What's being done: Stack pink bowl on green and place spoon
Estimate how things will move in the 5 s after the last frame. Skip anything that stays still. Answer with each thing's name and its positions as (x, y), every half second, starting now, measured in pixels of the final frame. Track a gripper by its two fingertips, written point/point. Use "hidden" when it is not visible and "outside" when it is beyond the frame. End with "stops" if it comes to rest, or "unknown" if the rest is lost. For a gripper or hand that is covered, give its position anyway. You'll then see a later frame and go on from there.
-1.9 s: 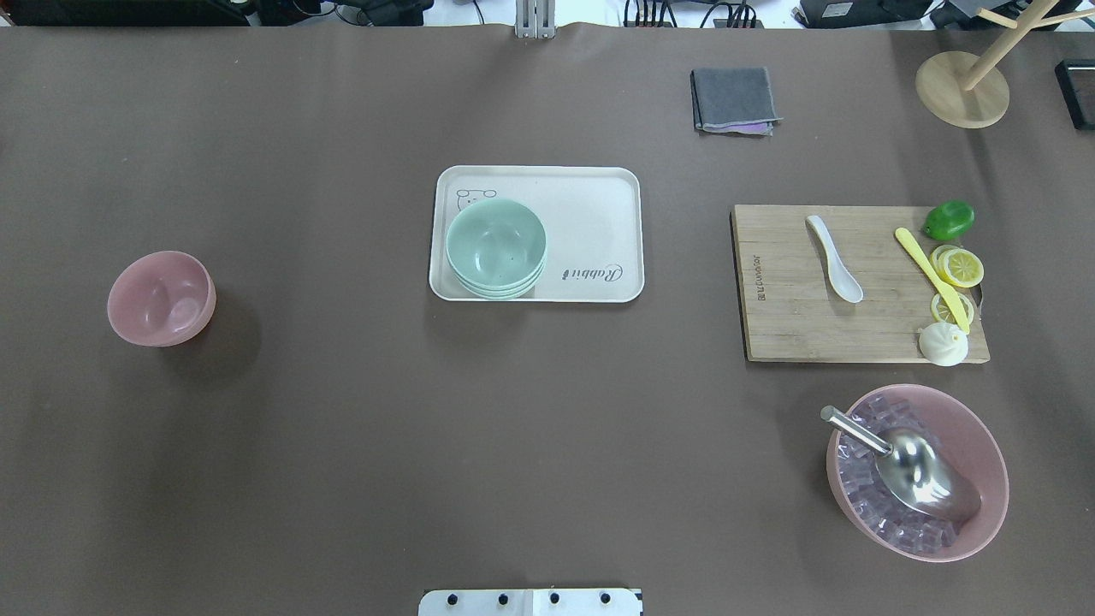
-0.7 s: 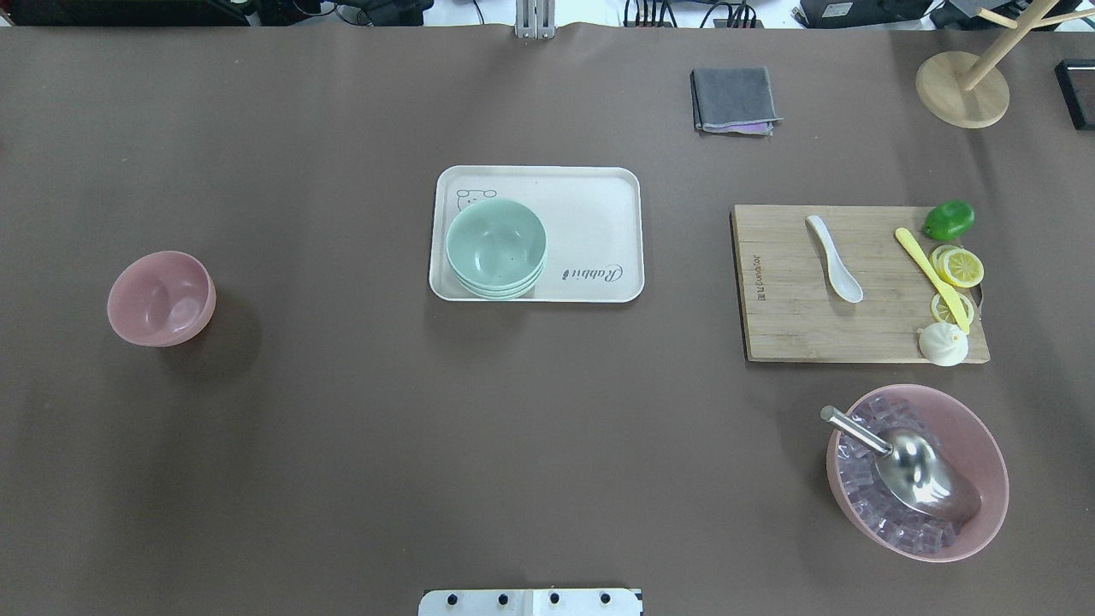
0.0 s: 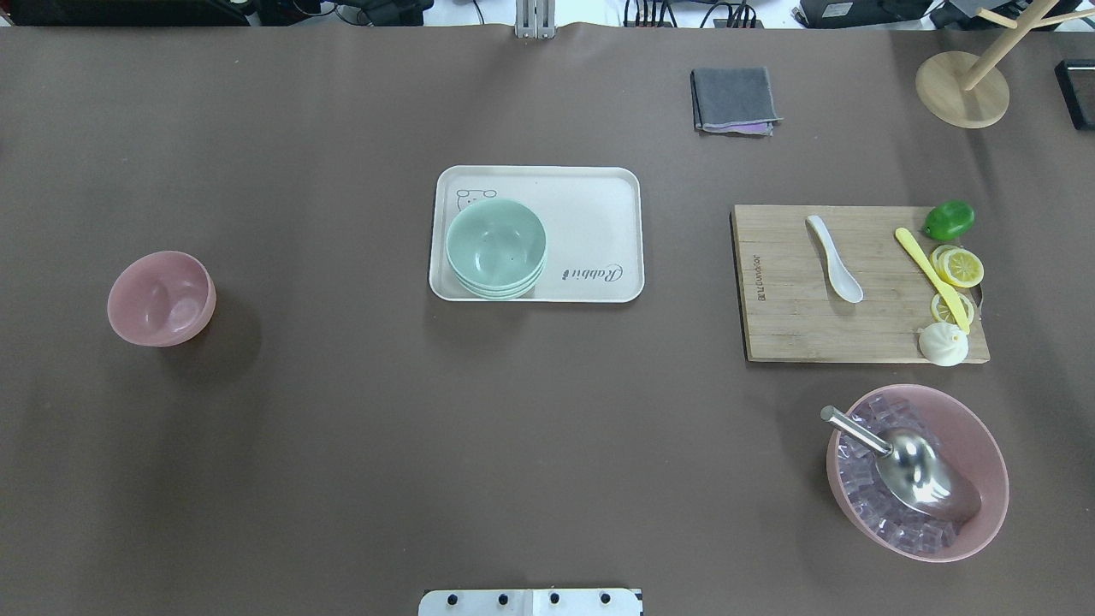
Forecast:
robot's left gripper: outside outside outside outside outside outside outside outside outside (16, 206)/(75, 211) (78, 264)/(132, 266)

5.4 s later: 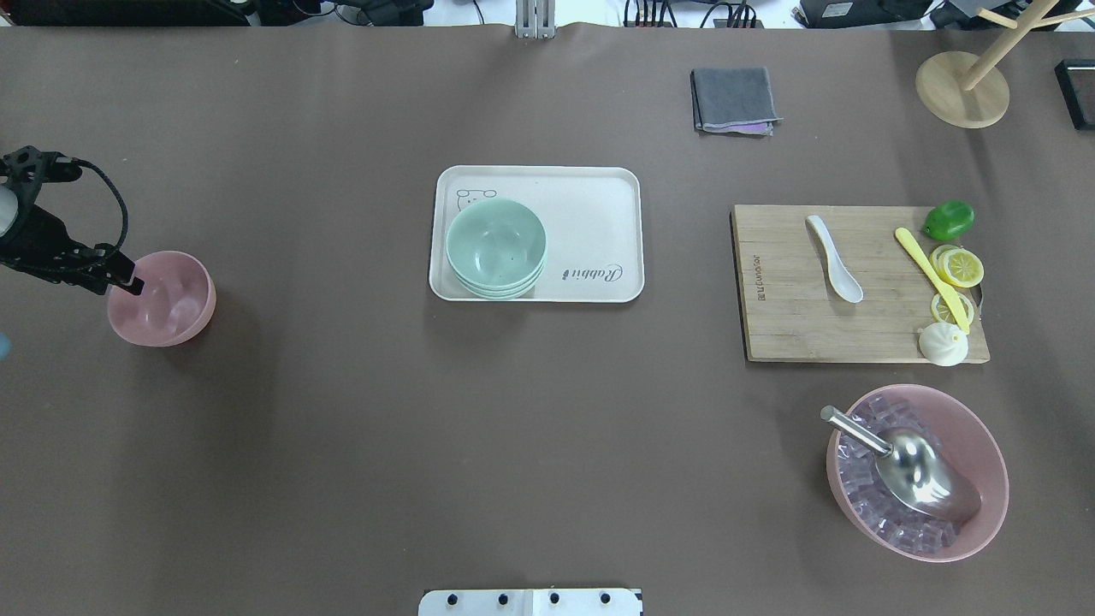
small pink bowl: (161, 299) (163, 290) (165, 280) (189, 255) (234, 216) (278, 178) (328, 161) (366, 147) (378, 148) stops
robot's left gripper: (96, 285)/(142, 286) (119, 293)/(124, 293) (124, 293)/(126, 293) (146, 253)/(148, 252) (196, 210)/(198, 209) (232, 189)/(234, 188) (284, 183)/(286, 181) (323, 173)/(325, 172) (331, 174)/(334, 173) stops
robot's right gripper: outside outside outside outside outside (1092, 205)/outside (952, 195)/(1012, 196) (840, 239)/(900, 232) (811, 254)/(867, 244) (803, 255)/(852, 245) (804, 252)/(844, 244)

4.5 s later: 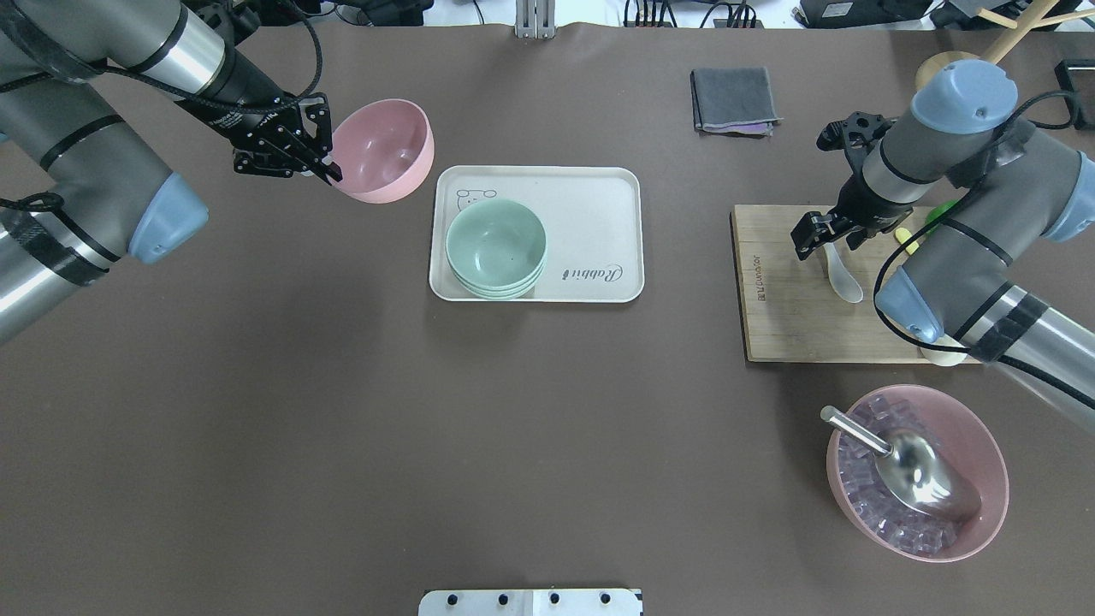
small pink bowl: (381, 151) (382, 153) (386, 158) (393, 161) (450, 190) (471, 208) (488, 224) (496, 224) (495, 222) (495, 237) (495, 238)
white ceramic spoon: (837, 264) (837, 264) (840, 265) (837, 250) (825, 238) (816, 231) (808, 224) (806, 221) (802, 218) (801, 217) (791, 207)
robot's left gripper: (335, 178)/(338, 176) (335, 179)/(338, 178) (340, 184)/(342, 183) (348, 187)/(351, 186) (404, 213)/(406, 211) (432, 242)/(434, 241) (442, 249)/(445, 248) (447, 243)/(450, 242) (446, 241)/(449, 240) (442, 242)/(449, 239) (407, 231)/(463, 205)
robot's right gripper: (803, 255)/(851, 245) (804, 252)/(844, 244) (820, 251)/(832, 249) (820, 236)/(830, 234) (807, 220)/(817, 219) (792, 207)/(802, 206) (789, 203)/(799, 202) (788, 203)/(798, 202) (782, 198)/(793, 197) (782, 198)/(792, 197) (773, 189)/(784, 188)

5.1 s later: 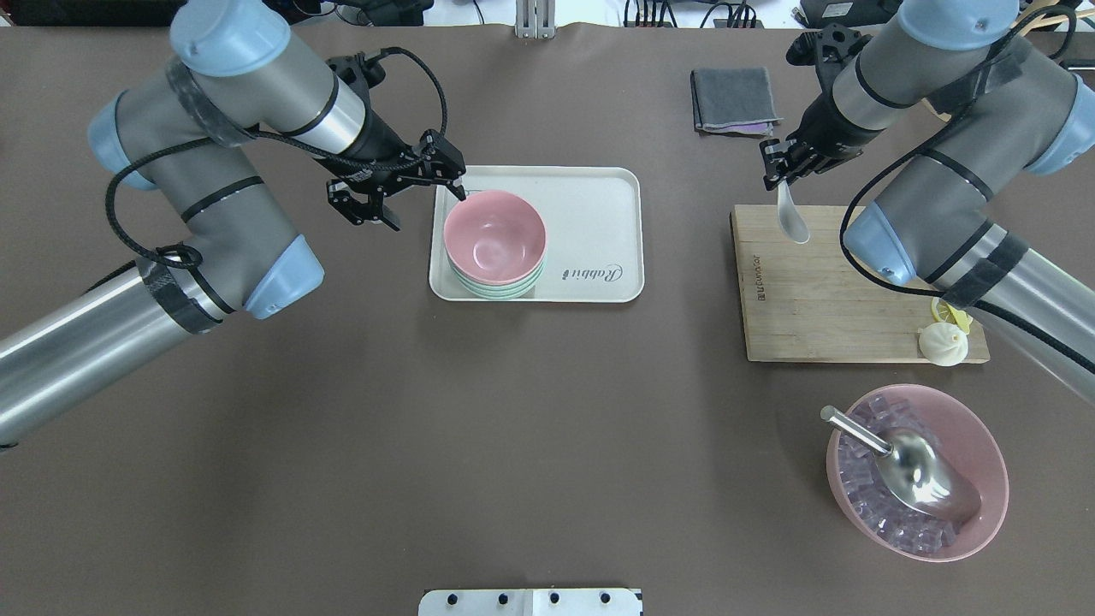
white ceramic spoon: (789, 205) (706, 198) (602, 211) (516, 221) (505, 220) (505, 229) stops
robot's left gripper: (398, 221)/(456, 194) (273, 165)/(331, 134) (144, 141)/(200, 120) (121, 159)/(177, 141) (121, 162)/(177, 146) (122, 162)/(178, 146) (85, 139)/(145, 127) outside/(9, 139) outside outside outside
robot's right gripper: (768, 183)/(779, 182) (704, 155)/(715, 157) (579, 182)/(591, 186) (515, 189)/(526, 193) (503, 186)/(516, 190) (483, 178)/(536, 195) (529, 159)/(591, 180) (743, 161)/(808, 156) (996, 179)/(1058, 170) outside outside

